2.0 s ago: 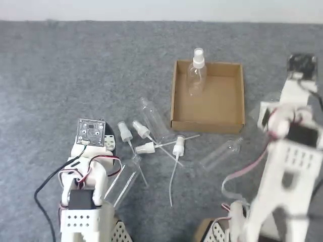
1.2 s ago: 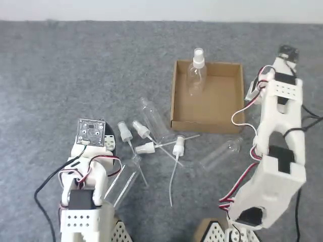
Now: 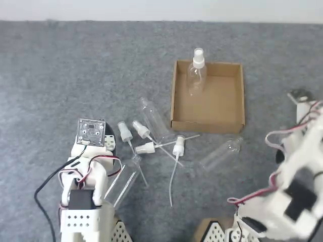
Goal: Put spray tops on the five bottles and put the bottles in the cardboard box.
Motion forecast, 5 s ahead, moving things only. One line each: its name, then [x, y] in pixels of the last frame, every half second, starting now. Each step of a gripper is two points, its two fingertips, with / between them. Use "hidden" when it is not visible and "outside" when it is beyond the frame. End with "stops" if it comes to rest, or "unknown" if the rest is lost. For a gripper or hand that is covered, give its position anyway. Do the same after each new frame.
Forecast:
clear plastic bottle: [121, 184] [121, 184] [121, 184] [121, 184] [121, 184] [121, 184] [121, 184] [121, 184] [119, 183] [107, 178] [96, 174]
left gripper: [98, 119]/[102, 119] [98, 119]/[102, 119] [98, 119]/[102, 119] [98, 119]/[102, 119] [98, 119]/[102, 119] [97, 118]/[101, 118] [97, 120]/[103, 121] [104, 128]/[114, 129] [112, 131]/[124, 132] [118, 133]/[128, 134] [123, 135]/[132, 136]
right gripper: [278, 160]/[295, 159] [285, 169]/[300, 167] [293, 171]/[307, 170] [291, 169]/[306, 167] [285, 169]/[300, 167] [285, 170]/[300, 168] [286, 172]/[301, 170] [282, 175]/[297, 174] stops

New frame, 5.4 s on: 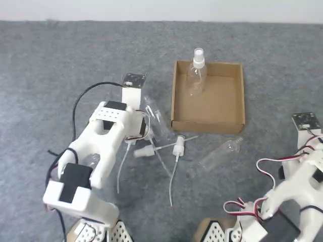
clear plastic bottle: hidden hidden hidden [186, 126] [160, 145] [154, 150] [154, 151] [155, 152] [154, 150] [154, 142] [155, 134]
white spray top with tube: [128, 149] [124, 117] [112, 99] [97, 93] [86, 84] [90, 84] [97, 87] [113, 91] [126, 98] [131, 101] [134, 100]
clear plastic bottle: [87, 170] [112, 175] [116, 175] stops
left gripper: [128, 136]/[135, 138] [121, 103]/[129, 104] [109, 79]/[120, 80] [91, 74]/[106, 75] [70, 68]/[90, 64] [73, 68]/[93, 62] [81, 70]/[100, 65] [100, 73]/[117, 70] [115, 81]/[130, 79] [120, 86]/[137, 85] [124, 88]/[143, 89]
right gripper: [281, 176]/[296, 175] [283, 174]/[298, 173] [282, 138]/[298, 134] [192, 130]/[210, 114] [140, 144]/[156, 123] [133, 149]/[149, 127] [134, 150]/[149, 129] [135, 152]/[151, 131] [133, 149]/[150, 129] [132, 141]/[149, 121] [134, 134]/[151, 113]

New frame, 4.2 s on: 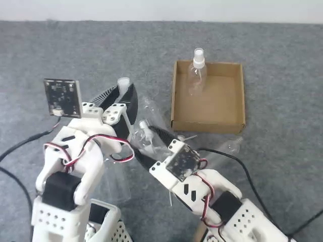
clear plastic bottle: [153, 147] [154, 139] [155, 131] [156, 123] [154, 123] [154, 123] [155, 123] [154, 124] [154, 124] [169, 112] [158, 107]
white spray top with tube: [129, 102] [132, 101] [135, 100] [139, 99] [138, 102] [142, 102] [142, 102] [140, 104] [139, 104] [158, 90] [145, 84]
left gripper: [118, 85]/[133, 83] [122, 87]/[140, 87] [125, 89]/[146, 90] [129, 90]/[152, 93] [98, 72]/[117, 71] [109, 81]/[126, 83] [112, 81]/[133, 83] [109, 75]/[135, 78] [121, 87]/[145, 92] [99, 89]/[126, 91] [121, 106]/[149, 121]
right gripper: [131, 146]/[148, 126] [133, 138]/[150, 118] [135, 130]/[152, 109] [137, 123]/[153, 101] [134, 119]/[153, 104] [134, 118]/[153, 104] [134, 118]/[153, 105] [134, 120]/[153, 105] [134, 120]/[153, 105] [150, 104]/[173, 93] [139, 100]/[161, 87]

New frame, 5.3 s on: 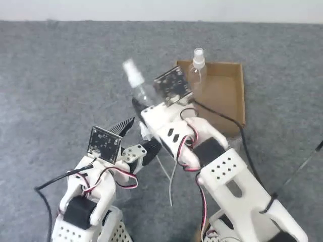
clear plastic bottle: [151, 104] [160, 112] [169, 112] [221, 82] [230, 68] [225, 70] [223, 74] [225, 75] [227, 75] [227, 77] [230, 82]
white spray top with tube: [137, 80] [148, 89] [160, 89] [220, 56] [234, 45] [230, 49] [228, 54] [230, 55] [232, 55] [232, 57] [235, 66]
left gripper: [135, 116]/[164, 139] [135, 116]/[164, 138] [134, 116]/[166, 133] [133, 116]/[162, 128] stops
right gripper: [132, 98]/[154, 84] [141, 105]/[163, 91] [150, 104]/[173, 90] [206, 68]/[233, 64] [220, 53]/[244, 54] [217, 55]/[239, 57] [216, 60]/[237, 62] [218, 61]/[240, 62] [220, 60]/[243, 63] [220, 60]/[244, 63] [221, 59]/[249, 62]

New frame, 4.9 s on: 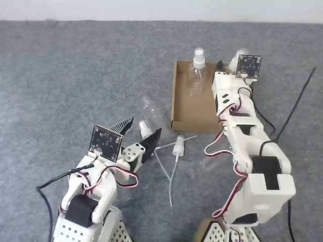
clear plastic bottle: [221, 154] [221, 154] [221, 154] [221, 154] [224, 157] [229, 162] [230, 167] [229, 165] [226, 166] [230, 171] [252, 168]
left gripper: [134, 117]/[162, 128] [134, 117]/[162, 128] [134, 117]/[162, 128] [134, 117]/[162, 128] [134, 117]/[162, 128] [134, 117]/[162, 128] [124, 116]/[152, 124] [84, 113]/[114, 113] [71, 117]/[101, 115] [74, 122]/[103, 118] [74, 122]/[103, 118]
right gripper: [221, 60]/[248, 63] [223, 54]/[251, 57] [225, 96]/[249, 103] [223, 135]/[245, 144] [224, 146]/[243, 156] [238, 149]/[253, 162] [259, 151]/[273, 165] [238, 149]/[254, 161] [227, 152]/[241, 162] [241, 153]/[252, 163] [268, 152]/[277, 161]

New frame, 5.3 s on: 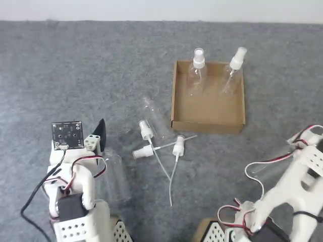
clear plastic bottle: [272, 163] hidden hidden hidden hidden hidden [292, 160] [292, 160] [292, 160] hidden hidden
left gripper: [74, 122]/[103, 118] [75, 123]/[104, 120] [76, 124]/[105, 122] [79, 129]/[108, 128] [84, 149]/[114, 147] stops
right gripper: [291, 149]/[300, 158] [287, 148]/[301, 152] [283, 146]/[302, 146] [279, 148]/[299, 146] [279, 148]/[299, 146] [280, 150]/[300, 148] [285, 157]/[304, 154] [289, 155]/[308, 152] [286, 152]/[306, 149] [280, 153]/[300, 151] [274, 158]/[294, 155]

